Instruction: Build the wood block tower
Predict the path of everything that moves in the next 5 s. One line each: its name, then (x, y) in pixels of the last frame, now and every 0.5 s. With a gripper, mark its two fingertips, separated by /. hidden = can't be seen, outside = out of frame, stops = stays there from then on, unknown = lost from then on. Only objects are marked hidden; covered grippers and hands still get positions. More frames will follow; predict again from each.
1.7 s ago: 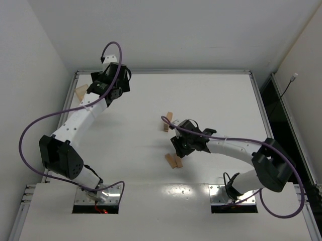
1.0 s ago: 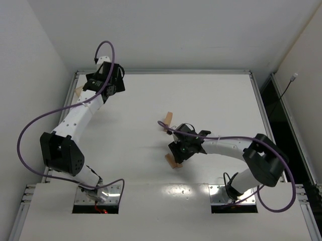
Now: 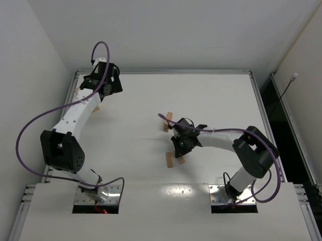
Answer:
wooden block: (180, 157) (177, 136) (174, 115) (170, 110) (168, 112) (169, 115) (170, 116) (169, 117) (168, 117) (168, 117) hidden
robot's left gripper: (98, 93)/(115, 89) (101, 101)/(117, 97) (103, 100)/(119, 96) (103, 100)/(119, 97) (104, 100)/(119, 96) (104, 100)/(119, 96) (104, 100)/(119, 96) (104, 101)/(120, 97) stops
robot's right gripper: (178, 156)/(178, 155) (170, 134)/(172, 133) (173, 107)/(175, 108) (168, 107)/(170, 108) (166, 110)/(168, 110) (167, 113)/(169, 114) (169, 115)/(171, 116) (168, 115)/(170, 115) (167, 116)/(169, 116) (163, 114)/(172, 116) (154, 122)/(162, 119)

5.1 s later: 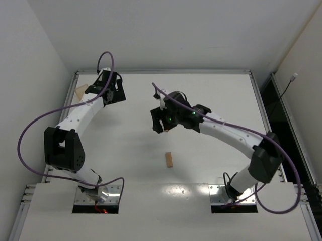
wooden block: (169, 160) (169, 160) (169, 160) (170, 160) (168, 145) (167, 129) (165, 114) (167, 114) stops
robot's right gripper: (154, 128)/(163, 123) (173, 159)/(180, 153) (165, 164)/(171, 158) (167, 162)/(169, 160) (152, 143)/(154, 141) (156, 106)/(159, 106) (162, 109)/(165, 109) (166, 112)/(168, 112) (165, 114)/(168, 114) (162, 114)/(171, 115) (163, 107)/(175, 105)

